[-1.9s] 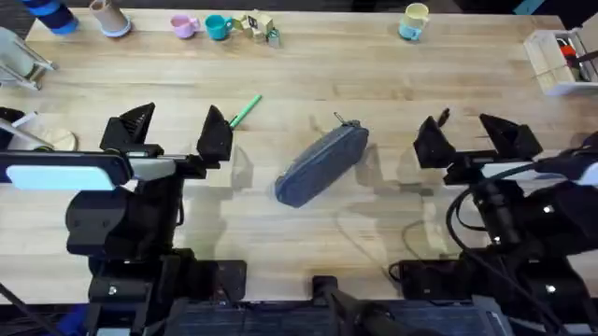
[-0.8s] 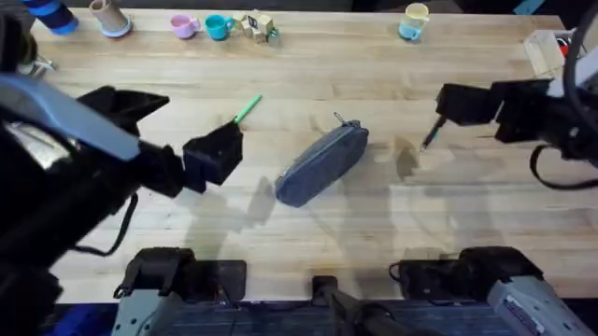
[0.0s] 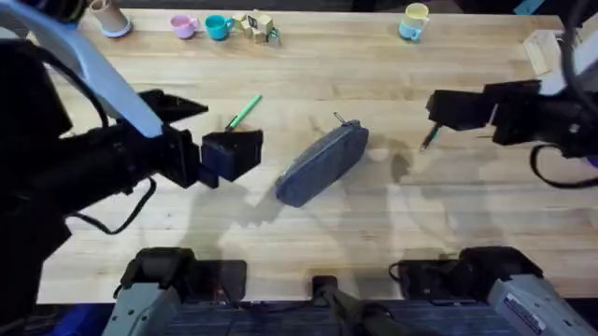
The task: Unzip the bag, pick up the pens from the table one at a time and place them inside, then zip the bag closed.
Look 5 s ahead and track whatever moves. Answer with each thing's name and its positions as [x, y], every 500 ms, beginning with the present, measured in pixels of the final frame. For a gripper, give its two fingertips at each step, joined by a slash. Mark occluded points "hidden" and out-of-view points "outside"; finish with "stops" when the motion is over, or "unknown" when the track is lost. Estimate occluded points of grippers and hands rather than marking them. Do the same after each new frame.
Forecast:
robot's left gripper: [208, 107]/[257, 126] [220, 142]/[264, 166] [246, 148]/[284, 181] [261, 153]/[299, 179] [273, 158]/[306, 184] [276, 157]/[309, 182] [275, 148]/[310, 176] [284, 161]/[307, 180] [298, 171]/[298, 171] stops
robot's right gripper: [433, 96]/[483, 92] [437, 105]/[488, 100] [437, 108]/[487, 104] [437, 109]/[487, 104] [437, 108]/[487, 103] [437, 108]/[487, 103] [437, 108]/[487, 103] [437, 108]/[487, 102] [426, 104]/[471, 97] [373, 101]/[409, 91] [357, 100]/[391, 91]

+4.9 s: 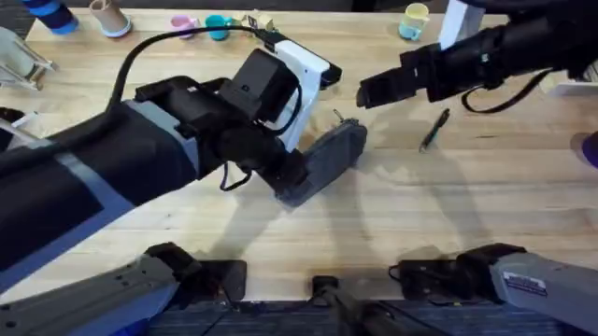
robot's right gripper: [358, 98]/[393, 89] [350, 99]/[383, 91] [341, 105]/[371, 99] [327, 117]/[351, 111] [339, 116]/[339, 116] [343, 109]/[343, 109] [332, 123]/[332, 123] [306, 145]/[306, 145] [297, 151]/[297, 151] [302, 161]/[327, 136] [329, 141]/[360, 105]

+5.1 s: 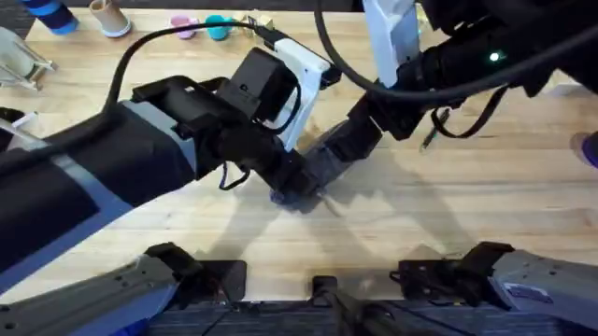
robot's left gripper: [286, 160]/[307, 179] [275, 152]/[307, 181] [257, 140]/[295, 175] [257, 140]/[295, 175] [253, 147]/[291, 182] [240, 151]/[281, 190] [234, 157]/[275, 197] [234, 157]/[275, 197] [227, 153]/[270, 192] [226, 152]/[269, 190] [230, 139]/[275, 177]
robot's right gripper: [332, 139]/[364, 102] [336, 134]/[369, 95] [358, 80]/[358, 80] [348, 105]/[348, 105] [341, 126]/[341, 126] [339, 141]/[339, 141] [329, 147]/[328, 147] [339, 166]/[318, 128] [336, 158]/[328, 111] [379, 96]/[423, 68] [426, 86]/[481, 82]

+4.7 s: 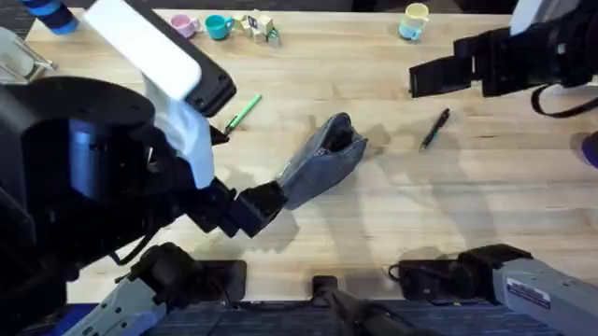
black pen: [435, 130] [435, 130] [435, 130] [435, 130] [435, 130] [435, 130] [432, 124] [429, 119] hidden hidden hidden
robot's right gripper: [413, 83]/[464, 73] [453, 75]/[512, 87] [450, 71]/[501, 91] [437, 90]/[478, 110] [415, 104]/[452, 122] [424, 116]/[445, 128] [436, 120]/[436, 121] [432, 94]/[432, 94] [387, 94]/[387, 94] [376, 110]/[376, 110] [347, 132]/[347, 132]

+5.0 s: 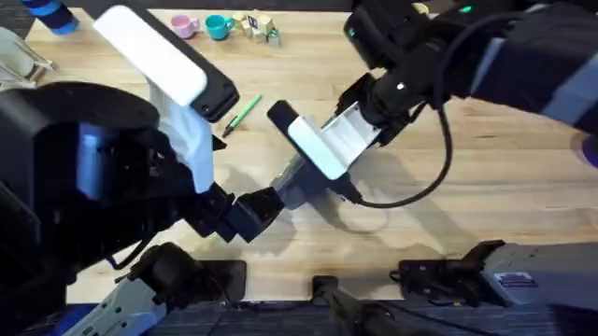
green pen: [242, 116] [242, 116] [242, 116] [242, 116] [242, 116] [242, 116] [242, 116] [242, 116] [241, 115] [239, 114] [263, 107]
robot's left gripper: [228, 145]/[272, 184] [228, 145]/[272, 183] [228, 145]/[272, 183] [223, 139]/[270, 175] [209, 118]/[258, 141] [210, 94]/[251, 111] [222, 94]/[258, 112] [228, 89]/[261, 105] [232, 103]/[261, 118] [246, 109]/[247, 110] [243, 113]/[243, 113]
robot's right gripper: [347, 132]/[347, 132] [322, 154]/[322, 154] [338, 170]/[304, 140] [329, 160]/[300, 120] [319, 151]/[317, 92] [331, 137]/[348, 71] [335, 143]/[352, 78] [339, 149]/[355, 85] [340, 150]/[356, 87] [340, 150]/[356, 87] [342, 149]/[361, 85]

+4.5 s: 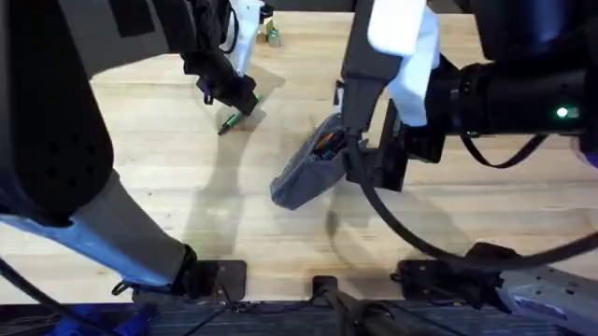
green pen: [239, 114] [263, 107] [288, 100] [312, 92] [321, 117] [330, 141] stops
robot's left gripper: [246, 109]/[247, 110] [243, 113]/[243, 113] [277, 93]/[277, 93] [327, 79]/[327, 79] [363, 92]/[363, 92] [344, 128]/[344, 128] [323, 137]/[336, 146] [314, 120]/[350, 148] [309, 94]/[345, 130] [276, 83]/[316, 115] [247, 100]/[284, 141]
robot's right gripper: [340, 150]/[356, 87] [342, 149]/[361, 85] [377, 160]/[412, 90] [397, 185]/[431, 120] stops

